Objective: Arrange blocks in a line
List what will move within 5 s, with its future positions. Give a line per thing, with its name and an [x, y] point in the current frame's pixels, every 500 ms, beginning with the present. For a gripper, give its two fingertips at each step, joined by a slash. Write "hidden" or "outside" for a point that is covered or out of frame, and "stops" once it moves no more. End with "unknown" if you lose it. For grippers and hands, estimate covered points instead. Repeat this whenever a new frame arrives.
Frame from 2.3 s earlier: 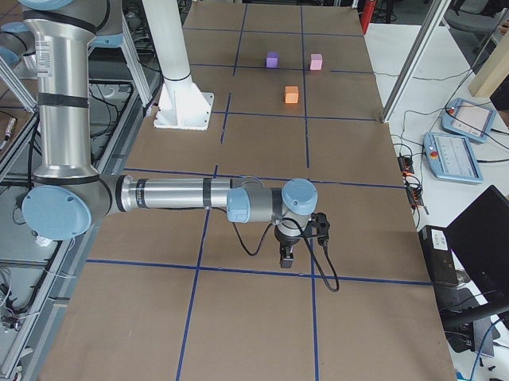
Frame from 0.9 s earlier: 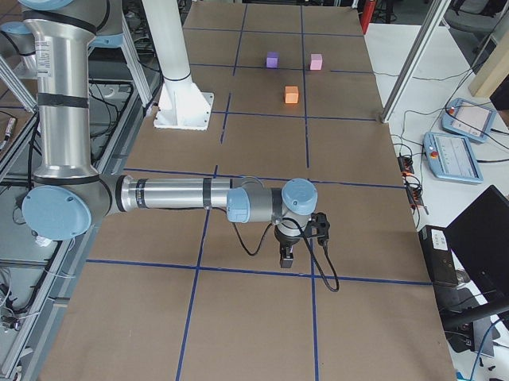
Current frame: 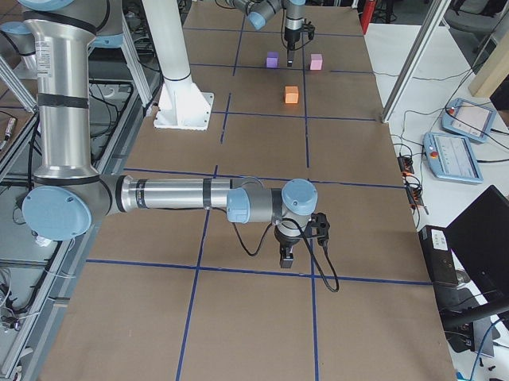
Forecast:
orange block: [291, 94] [291, 94] [291, 94] [291, 93] [292, 87] [293, 81] [294, 72] [296, 57] [293, 56] stops
robot's left gripper: [285, 59]/[285, 68] [285, 75]/[285, 86] [287, 83]/[287, 93] [288, 86]/[288, 96] [288, 91]/[288, 101] [289, 91]/[290, 97] [288, 69]/[289, 75] [292, 55]/[292, 60] [290, 56]/[290, 61] stops

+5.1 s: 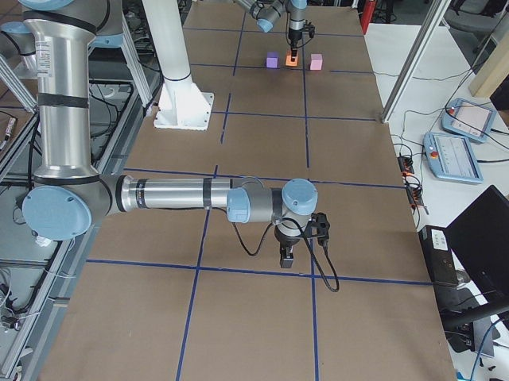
robot's left gripper: [287, 59]/[288, 63] [287, 58]/[287, 63] [287, 58]/[287, 63] [288, 55]/[288, 63] [291, 52]/[291, 60] [301, 29]/[301, 39] [305, 2]/[303, 11] outside/[292, 4] outside/[290, 3] stops

